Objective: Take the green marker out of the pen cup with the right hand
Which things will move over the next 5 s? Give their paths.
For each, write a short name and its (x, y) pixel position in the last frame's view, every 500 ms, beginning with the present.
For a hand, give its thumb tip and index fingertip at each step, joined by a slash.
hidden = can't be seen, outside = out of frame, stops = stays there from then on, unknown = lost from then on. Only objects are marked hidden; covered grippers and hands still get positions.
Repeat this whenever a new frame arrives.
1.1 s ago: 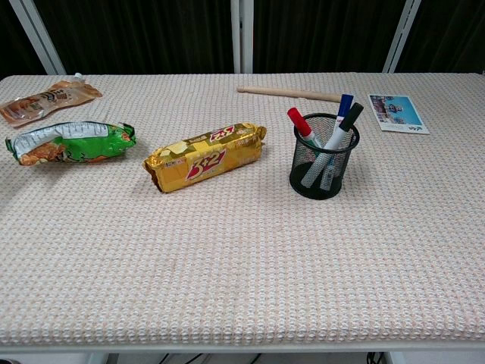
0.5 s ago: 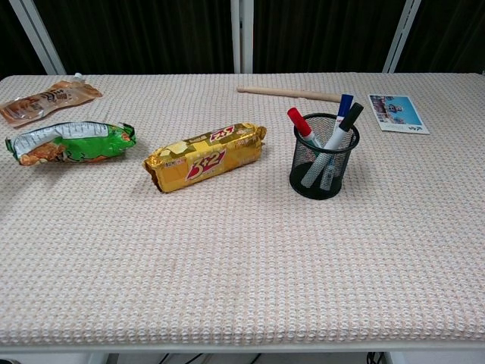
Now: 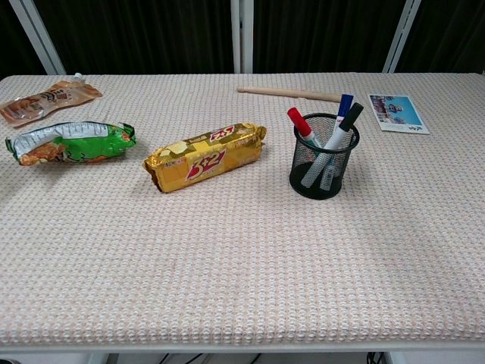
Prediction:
green marker with red cap: (313, 142) (313, 142) (313, 142) (313, 142) (313, 142) (313, 143) (314, 145) (314, 147) (310, 139) (321, 83) (363, 46)
five-fingered robot hand: outside (381, 105)/(324, 14) (318, 131)/(275, 74) (309, 135)/(279, 98) (309, 133)/(289, 109) (311, 132)/(297, 116) (311, 133)/(300, 120) (310, 134)/(299, 120) (310, 124)/(301, 110) (312, 111)/(303, 96) outside

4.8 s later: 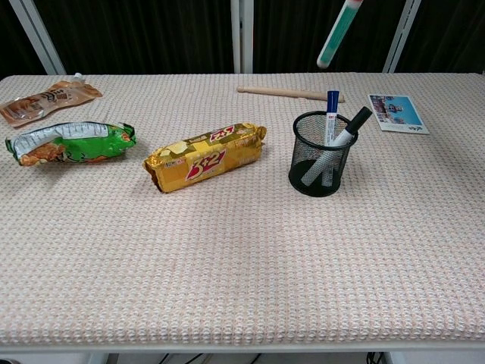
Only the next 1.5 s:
green marker with red cap: (346, 17) (388, 90) (412, 159) (410, 197)
five-fingered robot hand: outside outside (449, 130)/(427, 89) (474, 148)/(427, 62)

